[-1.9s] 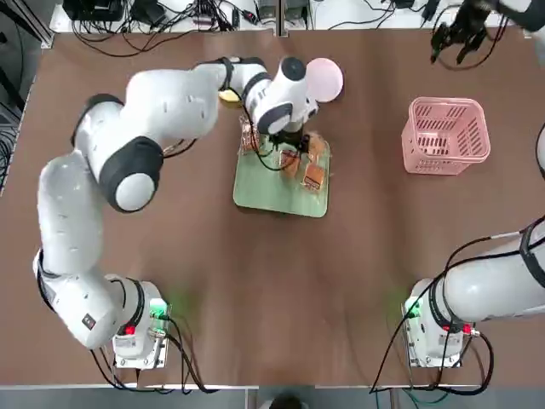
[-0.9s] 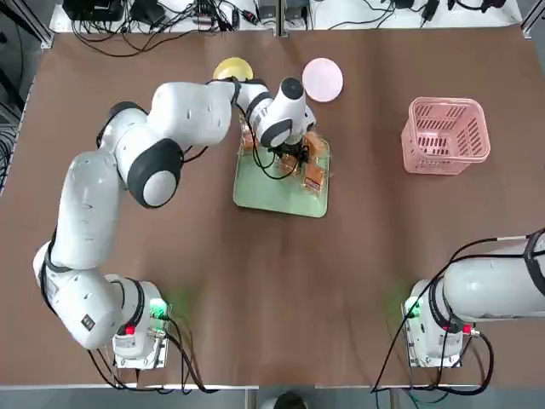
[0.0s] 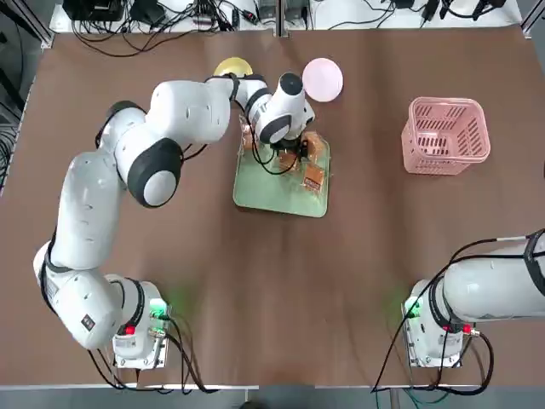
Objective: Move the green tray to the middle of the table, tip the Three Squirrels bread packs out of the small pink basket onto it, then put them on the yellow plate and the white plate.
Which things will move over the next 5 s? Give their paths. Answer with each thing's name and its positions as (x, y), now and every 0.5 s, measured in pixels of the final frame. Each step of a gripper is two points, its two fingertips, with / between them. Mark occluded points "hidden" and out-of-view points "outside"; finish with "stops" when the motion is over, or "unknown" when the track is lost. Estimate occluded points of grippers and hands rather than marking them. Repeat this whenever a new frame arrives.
wrapped brown bread pack: (250, 136) (250, 136) (250, 142) hidden hidden hidden hidden (252, 147) stops
wrapped brown bread pack: (288, 159) (285, 158) (272, 174) (262, 184) (256, 188) (250, 188) stops
left gripper: (280, 153)/(297, 158) (278, 153)/(295, 158) (267, 166)/(282, 172) (260, 177)/(273, 183) (253, 180)/(268, 187) (247, 180)/(262, 187) (242, 163)/(262, 171) (249, 146)/(273, 153) (274, 135)/(300, 139) (292, 158)/(315, 160) (303, 174)/(324, 175)

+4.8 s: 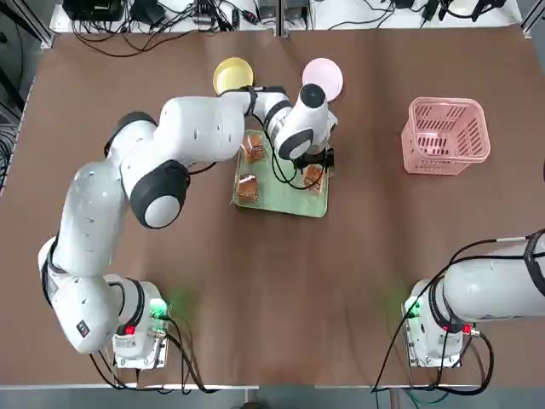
wrapped orange bread pack: (313, 178) (313, 181) (313, 181) (313, 182) (313, 189) stops
left gripper: (302, 171)/(324, 172) (303, 179)/(323, 179) (305, 181)/(323, 181) (306, 182)/(323, 182) (305, 188)/(323, 188) (303, 188)/(323, 188) (293, 160)/(317, 162) (261, 123)/(286, 125) (229, 86)/(256, 89) (210, 64)/(238, 66) outside

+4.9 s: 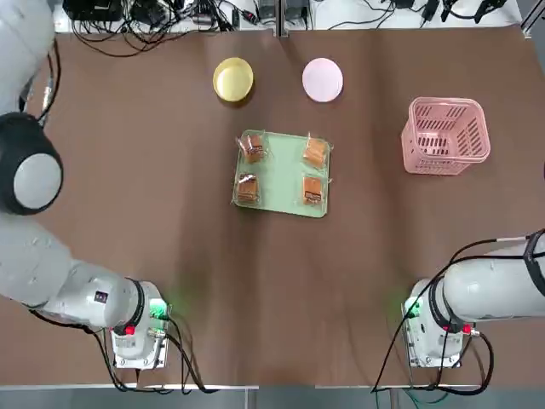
left gripper: outside outside (150, 53)/(177, 56) (198, 92)/(223, 90) (237, 128)/(260, 123) (244, 141)/(265, 137) (247, 147)/(266, 143) (248, 146)/(267, 143) (247, 144)/(266, 141) (244, 141)/(264, 138) (243, 140)/(263, 138)
right gripper: (444, 20)/(476, 22) (435, 19)/(468, 20) (393, 37)/(422, 38) (354, 72)/(381, 74) (323, 105)/(346, 108) (309, 128)/(328, 131) (306, 139)/(325, 143) (306, 144)/(323, 148) stops

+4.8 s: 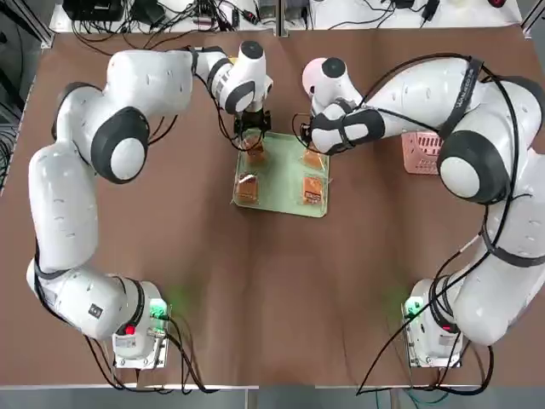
wrapped brown bread pack: (254, 150) (254, 151) (254, 151) (254, 152) (255, 151) (255, 144) (252, 130) (233, 95) (221, 79) (222, 78) (227, 78)
wrapped orange bread pack: (313, 157) (315, 148) (317, 139) (318, 130) (330, 100) (334, 79) (327, 72) (325, 75) stops
left gripper: (243, 139)/(263, 136) (244, 142)/(263, 140) (245, 146)/(263, 144) (246, 149)/(263, 147) (247, 147)/(263, 145) (247, 140)/(262, 138) (245, 126)/(260, 124) (226, 91)/(242, 88) (214, 74)/(229, 75) (215, 71)/(230, 73) (219, 71)/(234, 73)
right gripper: (307, 148)/(321, 153) (308, 139)/(323, 143) (310, 130)/(325, 133) (312, 120)/(327, 124) (323, 89)/(339, 92) (328, 68)/(343, 71) (321, 62)/(335, 66) (319, 65)/(333, 68) (316, 66)/(335, 70) (315, 70)/(337, 73) (314, 73)/(339, 77)

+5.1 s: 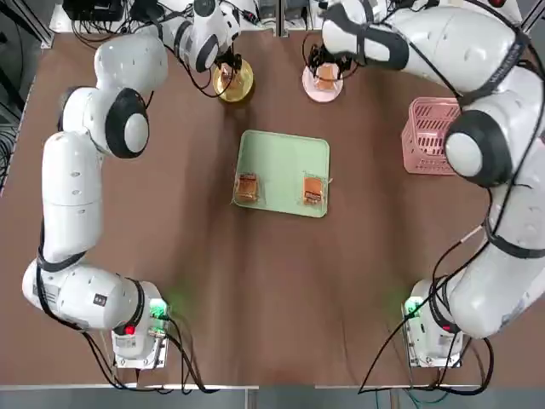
wrapped brown bread pack: (247, 188) (247, 188) (247, 188) (247, 188) (247, 188) (247, 190) (247, 191) (247, 188) (245, 178) (234, 133) (216, 82)
wrapped orange bread pack: (313, 190) (313, 190) (313, 190) (313, 190) (310, 191) (310, 190) (310, 189) (310, 164) (319, 111) (329, 72) (329, 62)
left gripper: (220, 71)/(235, 72) (219, 71)/(237, 72) (226, 97)/(249, 102) (236, 152)/(260, 156) (236, 175)/(258, 179) (236, 183)/(257, 187) (237, 190)/(256, 193) (238, 187)/(255, 190) (238, 175)/(254, 179) (226, 128)/(243, 132) (208, 77)/(225, 81)
right gripper: (313, 74)/(339, 78) (299, 132)/(322, 136) (297, 165)/(320, 169) (299, 177)/(322, 181) (300, 182)/(319, 186) (301, 183)/(318, 187) (302, 183)/(318, 187) (303, 158)/(318, 162) (313, 105)/(328, 109) (323, 64)/(338, 68) (324, 52)/(338, 55)

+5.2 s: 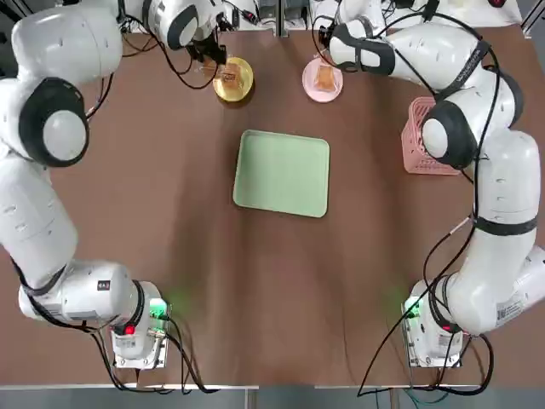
wrapped brown bread pack: (209, 66) (215, 65) (220, 64) (225, 65) stops
wrapped orange bread pack: (328, 59) (327, 63) (326, 67) (325, 69) (324, 71) (324, 73) (324, 71) (324, 69) stops
left gripper: (201, 61)/(217, 65) (207, 60)/(223, 63) (213, 59)/(229, 61) (218, 62)/(233, 64) (219, 66)/(235, 68) (217, 64)/(236, 66) (215, 61)/(236, 64) (203, 40)/(227, 43) outside outside outside
right gripper: (324, 49)/(338, 52) (322, 52)/(336, 56) (320, 56)/(335, 59) (318, 58)/(333, 62) (316, 60)/(332, 64) (316, 62)/(334, 65) (315, 60)/(336, 65) (316, 56)/(337, 60) outside outside outside

